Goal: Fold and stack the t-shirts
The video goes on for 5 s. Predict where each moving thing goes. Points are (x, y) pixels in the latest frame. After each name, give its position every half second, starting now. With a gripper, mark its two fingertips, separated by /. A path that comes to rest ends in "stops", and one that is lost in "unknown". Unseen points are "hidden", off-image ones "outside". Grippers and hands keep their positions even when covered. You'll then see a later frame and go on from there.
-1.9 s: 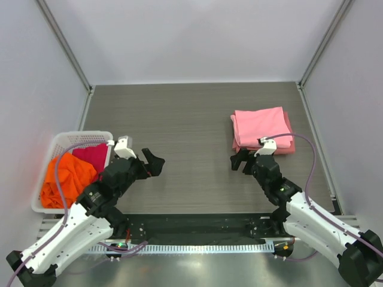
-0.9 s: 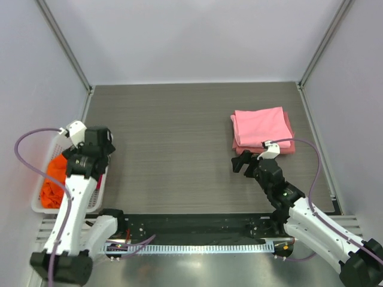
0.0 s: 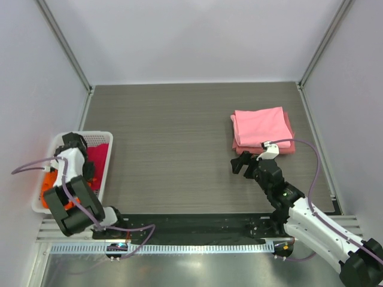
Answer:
orange t-shirt: (65, 182) (76, 166) (85, 140) (89, 117) (121, 112) (160, 117) (190, 149) (209, 163) (209, 163) (209, 163) (202, 151)
folded light pink t-shirt: (261, 128) (261, 128) (261, 128) (273, 127) (291, 127) (295, 128) stops
folded dusty rose t-shirt: (264, 134) (264, 134) (264, 134) (275, 133) (293, 133) (297, 133) stops
robot's left gripper: (91, 181)/(91, 180) (72, 157)/(73, 155) (77, 127)/(78, 125) (80, 100)/(80, 98) (118, 86)/(118, 85) (169, 98)/(170, 97) (201, 139)/(202, 138) (178, 160)/(195, 158) (181, 165)/(198, 168) (185, 170)/(194, 171) (186, 144)/(186, 144)
robot's right gripper: (232, 160)/(250, 163) (223, 154)/(237, 154) (218, 134)/(225, 134) (241, 136)/(246, 137) (255, 135)/(266, 138) (242, 123)/(260, 127) (234, 140)/(250, 142) (227, 148)/(240, 149) (228, 163)/(240, 164) (231, 167)/(239, 168) (231, 131)/(231, 131)

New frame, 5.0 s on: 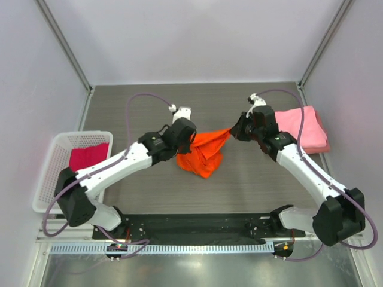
orange t-shirt: (202, 151) (200, 132) (232, 163) (242, 172) (243, 172) (244, 172) (200, 148) (193, 131) (188, 161) (185, 178) (184, 179)
robot's left gripper: (185, 144)/(186, 144) (166, 130)/(167, 130) (159, 162)/(179, 167) (196, 188)/(212, 196) (215, 200)/(224, 202) (210, 189)/(210, 189) (147, 111)/(147, 111) (118, 106)/(118, 106) (126, 105)/(126, 105) (134, 127)/(150, 117) (141, 167)/(153, 158)
robot's right gripper: (231, 131)/(231, 131) (242, 112)/(242, 112) (237, 128)/(237, 128) (248, 136)/(249, 136) (253, 138)/(254, 138) (253, 140)/(254, 140) (257, 131)/(258, 131) (266, 111)/(266, 111) (249, 119)/(251, 119) (233, 151)/(244, 153) (227, 177)/(234, 178)

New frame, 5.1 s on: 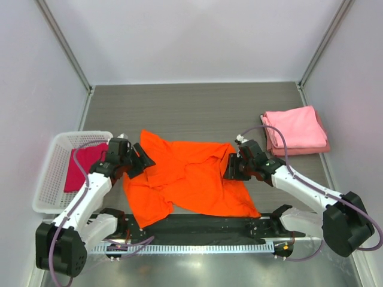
robot's left gripper: (144, 170)/(154, 163) (147, 182)/(155, 177) (152, 182)/(154, 181) (156, 176)/(156, 176) (139, 137)/(140, 137) (141, 139)/(141, 139) (142, 139)/(142, 139) (142, 139)/(142, 139) (142, 139)/(142, 139) (142, 139)/(142, 139) (143, 124)/(143, 124)
robot's right gripper: (224, 177)/(231, 177) (221, 170)/(228, 171) (221, 170)/(228, 170) (220, 172)/(229, 172) (222, 175)/(230, 174) (217, 177)/(223, 175) (221, 175)/(227, 173) (219, 182)/(227, 179) (220, 177)/(226, 175) (224, 175)/(224, 175) (245, 131)/(245, 131)

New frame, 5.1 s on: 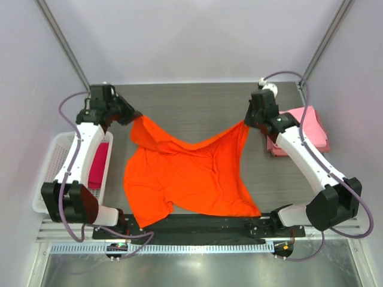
orange t-shirt: (188, 174) (187, 139) (188, 150) (187, 131) (186, 100) (193, 109) (189, 133) (189, 146) stops
robot's left gripper: (141, 114)/(141, 114) (106, 78)/(106, 78) (69, 90)/(69, 90) (120, 60)/(120, 59) (88, 5)/(88, 5) (130, 107)/(130, 107) (131, 147)/(131, 147) (136, 156)/(136, 156) (139, 137)/(140, 137) (148, 125)/(148, 125) (149, 116)/(157, 113)
robot's right gripper: (247, 118)/(247, 118) (290, 89)/(290, 89) (356, 118)/(357, 118) (268, 93)/(268, 93) (274, 44)/(274, 45) (256, 123)/(256, 124) (257, 155)/(258, 156) (260, 163)/(260, 163) (260, 162)/(260, 162) (259, 162)/(259, 162) (255, 149)/(264, 155)

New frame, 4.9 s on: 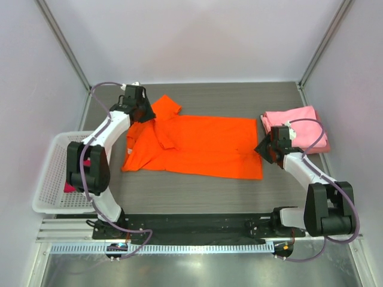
orange t-shirt: (190, 143) (190, 143) (190, 143) (192, 142) (199, 142) (199, 142) (197, 144) (197, 145) (197, 145) (197, 144) (195, 140)
robot's left gripper: (151, 118)/(155, 116) (133, 127)/(152, 118) (127, 146)/(145, 134) (130, 162)/(146, 150) (133, 178)/(144, 169) (135, 176)/(137, 175) (124, 174)/(128, 170) (130, 179)/(139, 168) (134, 186)/(140, 176) (135, 176)/(135, 176) (129, 145)/(129, 144)
robot's right gripper: (256, 149)/(263, 155) (261, 159)/(268, 165) (257, 174)/(263, 181) (265, 173)/(265, 173) (274, 167)/(274, 168) (273, 166)/(273, 166) (274, 166)/(274, 166) (274, 167)/(274, 167) (273, 167)/(274, 167) (273, 167)/(273, 167) (275, 140)/(275, 140)

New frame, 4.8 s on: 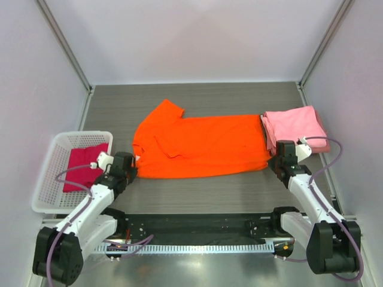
orange t-shirt: (197, 143) (192, 135) (194, 154) (195, 159) (195, 160) (195, 160) (196, 159) (196, 158) (196, 158) (196, 156) (194, 149)
robot's left gripper: (133, 171)/(133, 171) (125, 152)/(125, 152) (126, 190)/(135, 178) (122, 146)/(141, 134) (144, 126)/(162, 118) (144, 115)/(160, 105) (146, 114)/(160, 106) (157, 111)/(167, 105) (163, 111)/(165, 110) (162, 109)/(162, 109) (155, 98)/(155, 98)
robot's right gripper: (272, 162)/(272, 162) (279, 138)/(279, 138) (270, 170)/(277, 180) (261, 145)/(268, 151) (252, 130)/(259, 133) (254, 128)/(262, 130) (254, 126)/(258, 127) (254, 126)/(257, 127) (254, 126)/(257, 126) (253, 122)/(253, 122) (252, 114)/(252, 114)

